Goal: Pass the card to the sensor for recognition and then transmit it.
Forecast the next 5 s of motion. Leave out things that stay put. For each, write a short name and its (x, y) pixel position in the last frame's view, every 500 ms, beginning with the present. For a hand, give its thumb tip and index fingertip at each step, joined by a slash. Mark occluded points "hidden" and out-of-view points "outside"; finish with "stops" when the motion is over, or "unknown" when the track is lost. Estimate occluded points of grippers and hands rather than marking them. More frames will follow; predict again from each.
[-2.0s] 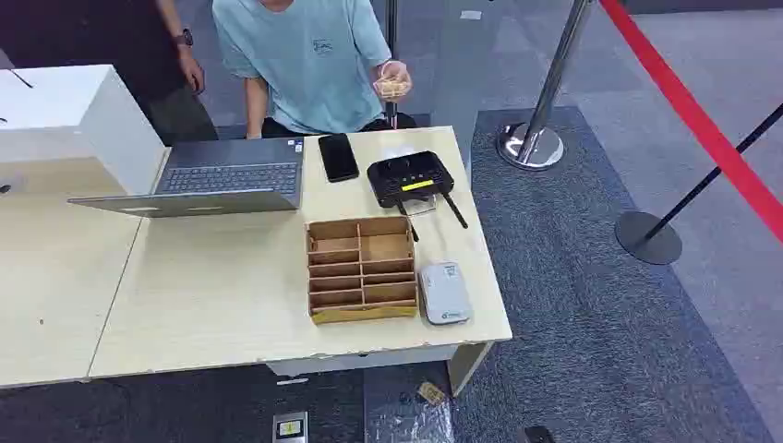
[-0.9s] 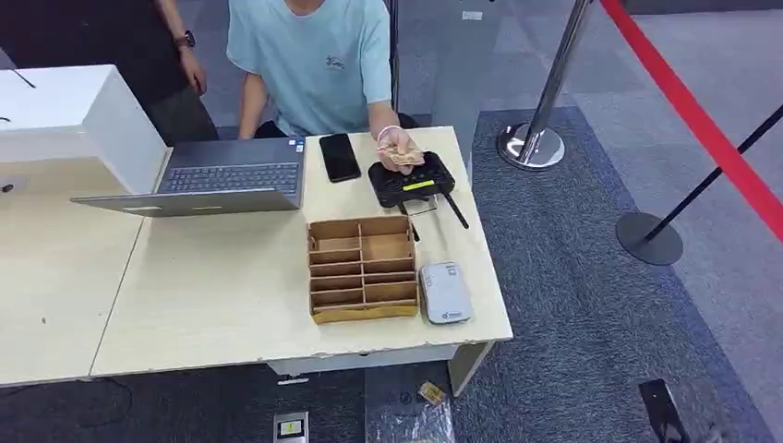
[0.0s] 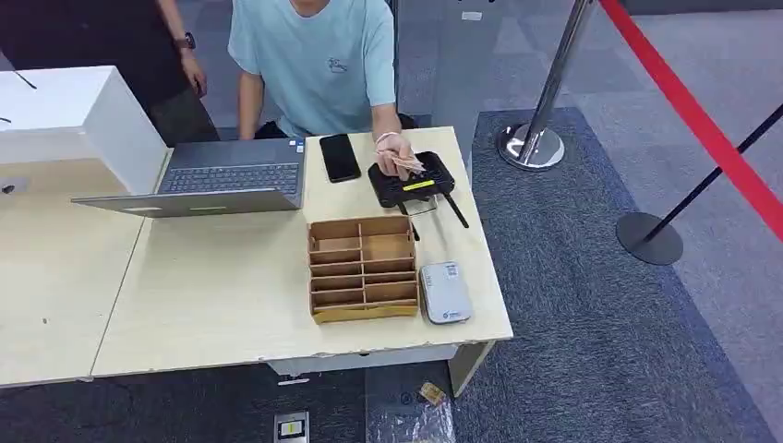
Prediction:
yellow card: (407, 163) (417, 151) (420, 144) (415, 136) (429, 135) (456, 140) (454, 152) (441, 164) (436, 184) (436, 208) (440, 223)
five-fingered robot hand: outside outside outside (675, 78)/(741, 37) (615, 101)/(660, 61) (515, 139)/(525, 102) (462, 164)/(454, 134) (447, 177)/(442, 155) (441, 195)/(436, 175) (439, 217)/(436, 195) (440, 230)/(439, 207)
seated person's right hand (as seen in image, with bracelets): (411, 157)/(415, 173) (417, 146)/(427, 162) (417, 140)/(429, 157) (414, 132)/(424, 150) (430, 130)/(435, 148) (460, 133)/(457, 150) (461, 144)/(455, 160) (450, 155)/(441, 167) outside outside outside

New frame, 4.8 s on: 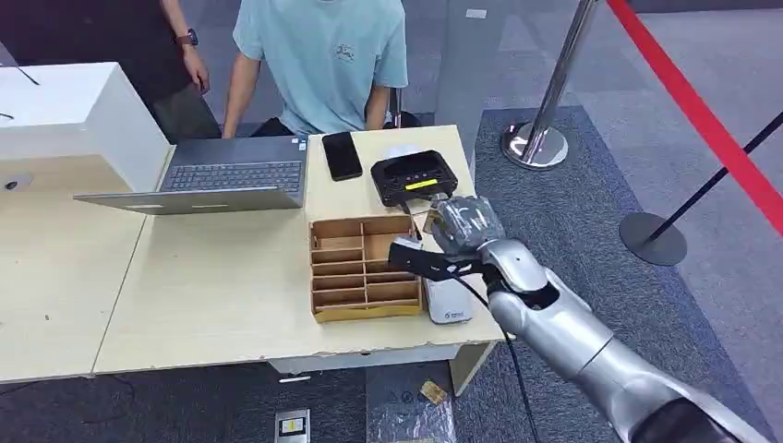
yellow card: (437, 223) (444, 222) (452, 222) (456, 230) (455, 251) (454, 272) (452, 281) (455, 274) (465, 244) (461, 185) (432, 143)
five-fingered robot hand: (438, 230)/(436, 207) (444, 230)/(443, 206) (449, 230)/(451, 206) (452, 238)/(455, 214) (451, 259)/(454, 236) (451, 279)/(453, 257) (449, 288)/(450, 266) (452, 282)/(454, 261) (462, 253)/(465, 231) (458, 194)/(462, 171) (432, 153)/(432, 129)
standing person's hand with wristwatch: (198, 86)/(204, 93) (198, 85)/(204, 93) (198, 85)/(204, 92) (198, 85)/(204, 92) (198, 85)/(204, 92) (198, 85)/(204, 93) (198, 86)/(204, 93) (198, 86)/(204, 94) (175, 64)/(186, 78) (122, 19)/(139, 36) (98, 2)/(112, 12)

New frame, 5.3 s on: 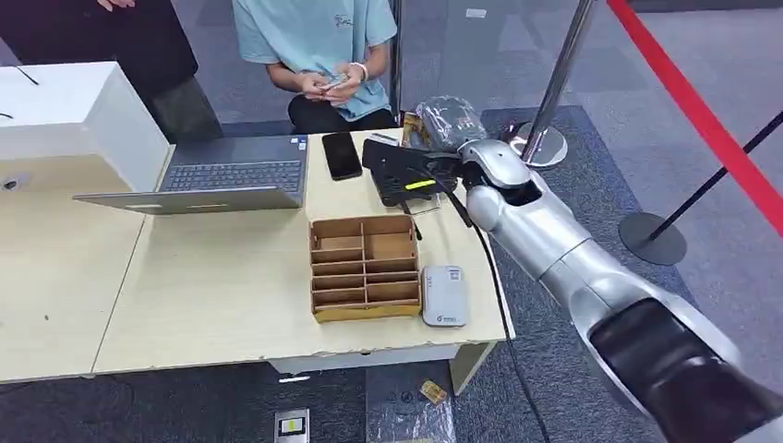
yellow card: (416, 129) (414, 133) (411, 137) (361, 95) (357, 109) hidden hidden hidden hidden hidden hidden
yellow card: (333, 84) (330, 90) (327, 95) (331, 99) (347, 104) hidden hidden hidden hidden hidden (349, 39)
five-fingered robot hand: (417, 140)/(417, 116) (414, 144)/(412, 121) (410, 148)/(406, 125) (394, 153)/(385, 110) (386, 147)/(368, 86) (403, 155)/(393, 73) (418, 148)/(408, 67) (409, 176)/(399, 107) (395, 213)/(384, 158) (380, 250)/(368, 209) (392, 250)/(383, 220)
seated person's right hand (as seen in image, with bracelets): (338, 81)/(328, 97) (376, 107)/(371, 127) (415, 133)/(414, 157) (367, 93)/(370, 106) (360, 109)/(362, 122) (363, 129)/(368, 135) (363, 129)/(368, 135) outside outside outside (351, 38)/(351, 51)
seated person's left hand (as seen in image): (325, 81)/(329, 94) (327, 86)/(330, 99) (329, 92)/(330, 103) (331, 93)/(336, 103) (326, 96)/(329, 111) (259, 124)/(244, 137) (259, 129)/(249, 148) stops
standing person's hand with wristwatch: (98, 1)/(110, 10) (138, 18)/(145, 29) (177, 35)/(180, 49) (143, 44)/(159, 61) outside (71, 51)/(91, 61) outside outside outside outside outside

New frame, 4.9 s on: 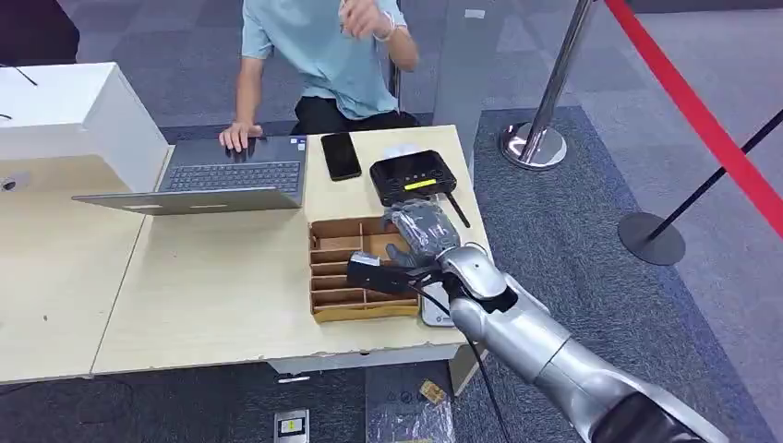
yellow card: (344, 15) (372, 135) (366, 230) (367, 249) (382, 245) hidden hidden hidden hidden (381, 261) (378, 255)
five-fingered robot hand: (390, 248)/(382, 220) (398, 258)/(390, 220) (399, 259)/(393, 215) (412, 243)/(404, 202) (408, 251)/(402, 203) (407, 254)/(400, 207) (406, 255)/(399, 213) (405, 257)/(398, 220) (399, 261)/(393, 228) (389, 266)/(383, 241) (384, 261)/(380, 241)
seated person's right hand (as seen in image, with bracelets): (345, 17)/(346, 31) (373, 121)/(371, 133) (358, 210)/(352, 221) (367, 242)/(366, 260) (373, 206)/(376, 220) (344, 84)/(340, 95) (346, 102)/(345, 111) (349, 119)/(350, 127) (350, 130)/(354, 137) outside outside
seated person's left hand (as seen in image): (259, 131)/(246, 148) (258, 131)/(243, 147) (258, 130)/(243, 147) (258, 130)/(243, 147) (258, 130)/(243, 147) (263, 130)/(249, 146) (286, 129)/(275, 143) (309, 129)/(302, 140) (323, 129)/(318, 138) outside outside

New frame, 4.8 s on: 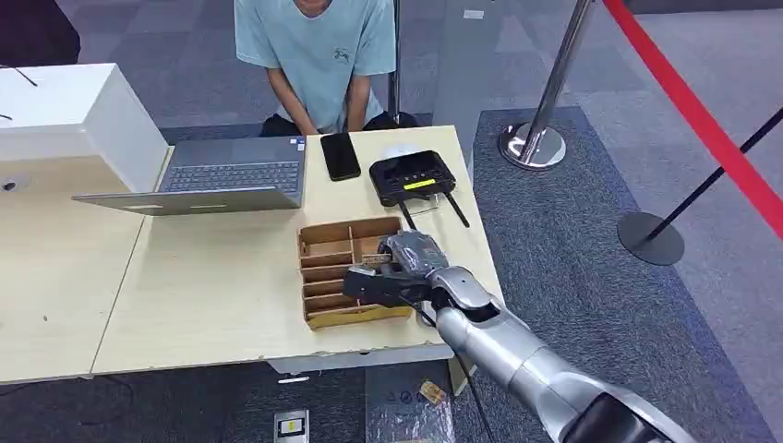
yellow card: (378, 263) (377, 242) (381, 207) (389, 175) (398, 165) (415, 136) (405, 143) (396, 151) (383, 158) (362, 112) (338, 108)
wooden desk organizer: (355, 272) (359, 253) (365, 240) (371, 237) (369, 239) (365, 244) (354, 259) (347, 272) stops
five-fingered robot hand: (384, 269)/(380, 250) (383, 249)/(380, 228) (387, 215)/(385, 191) (395, 183)/(392, 156) (404, 173)/(402, 146) (420, 146)/(421, 119) (408, 153)/(405, 126) (398, 162)/(389, 135) (386, 169)/(371, 133) (381, 168)/(363, 115) (463, 140)/(454, 60)
seated person's right hand (as seen in image, with bracelets): outside outside outside outside (335, 131)/(334, 145) (333, 186)/(338, 203) (358, 172)/(358, 191) (395, 149)/(390, 169) (383, 153)/(379, 174) (369, 106)/(365, 127) (344, 103)/(338, 118)

